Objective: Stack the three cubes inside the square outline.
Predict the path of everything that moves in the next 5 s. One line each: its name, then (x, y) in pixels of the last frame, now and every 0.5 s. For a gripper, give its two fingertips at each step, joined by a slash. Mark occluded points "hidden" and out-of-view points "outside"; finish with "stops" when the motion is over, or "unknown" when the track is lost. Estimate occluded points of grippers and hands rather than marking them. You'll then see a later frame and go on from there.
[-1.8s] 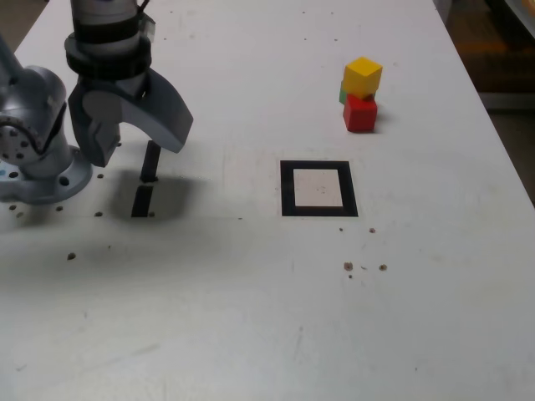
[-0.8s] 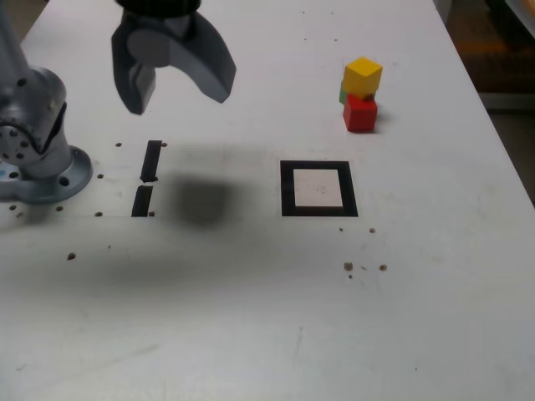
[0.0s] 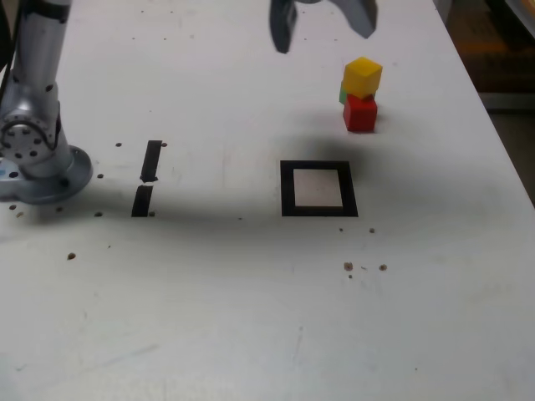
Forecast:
yellow cube: (362, 78) (362, 78) (361, 78) (361, 78) (360, 78) (319, 54) (263, 84) (248, 104) stops
gripper: (364, 65)/(290, 47) (409, 59)/(347, 37) (375, 93)/(323, 61) (376, 100)/(336, 77) (367, 96)/(349, 88) (327, 69)/(309, 64) (259, 107)/(242, 104) (283, 117)/(231, 105) (316, 100)/(255, 90) (368, 128)/(312, 116) (401, 117)/(346, 110)

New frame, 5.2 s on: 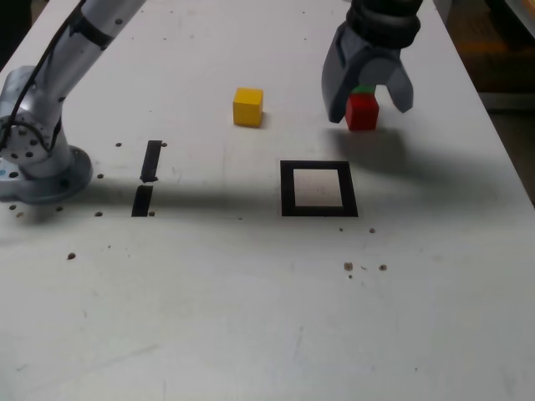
red cube: (362, 112) (362, 112) (358, 110) (364, 118) (332, 128) (300, 138) (307, 152) (313, 168) (316, 177) stops
gripper: (391, 124)/(338, 115) (382, 129)/(344, 124) (367, 122)/(347, 121) (374, 127)/(357, 125) (345, 112)/(324, 110) (305, 148)/(284, 144) (312, 163)/(291, 160) (319, 183)/(299, 181) (347, 191)/(297, 184) (373, 141)/(299, 128) (385, 74)/(321, 49)

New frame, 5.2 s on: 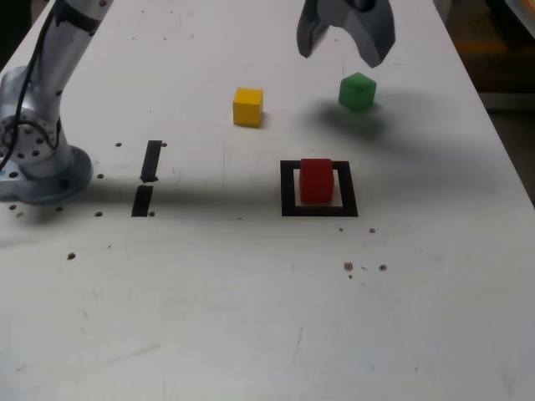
yellow cube: (248, 107) (248, 107) (248, 107) (249, 107) (253, 107) (260, 95) (271, 86) (288, 108) (306, 129) (315, 143) (318, 153)
gripper: (371, 83)/(315, 50) (287, 80)/(225, 54) (281, 108)/(222, 88) (271, 119)/(225, 105) (257, 120)/(238, 115) (254, 107)/(245, 105) (285, 83)/(275, 82) (292, 113)/(282, 111) (298, 133)/(288, 132) (307, 158)/(298, 157) (310, 166)/(300, 164)

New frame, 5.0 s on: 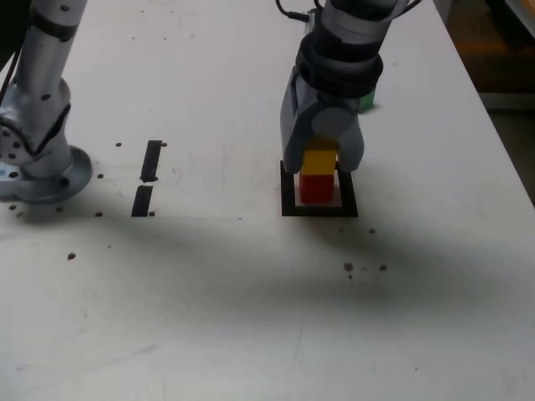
green cube: (358, 93) (358, 93) (358, 93) (358, 93) (358, 93) (358, 93) (356, 93) (349, 92) (331, 62) (322, 75) (320, 105)
gripper: (310, 166)/(300, 164) (332, 179)/(298, 173) (360, 175)/(289, 163) (373, 92)/(297, 81) (372, 75)/(311, 52) (376, 106)/(326, 77) (365, 102)/(338, 88) (353, 99)/(347, 96) (326, 41)/(322, 40) (320, 87)/(315, 87) (307, 121)/(302, 120)

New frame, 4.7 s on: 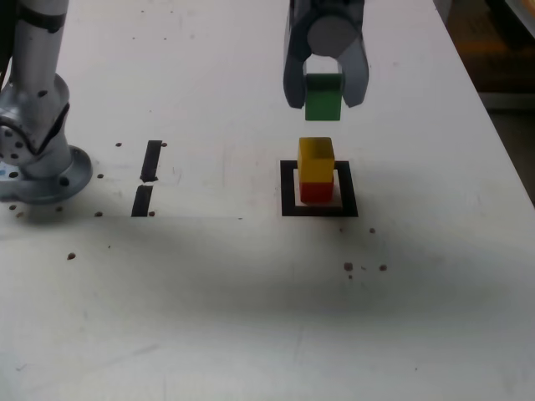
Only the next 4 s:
green cube: (323, 97) (318, 111) (314, 125) (311, 133) stops
gripper: (314, 100)/(309, 99) (304, 127)/(298, 126) (312, 137)/(300, 135) (354, 147)/(291, 136) (370, 143)/(292, 130) (353, 112)/(270, 102) (238, 105)/(157, 90) (200, 159)/(125, 145) (179, 162)/(105, 143)

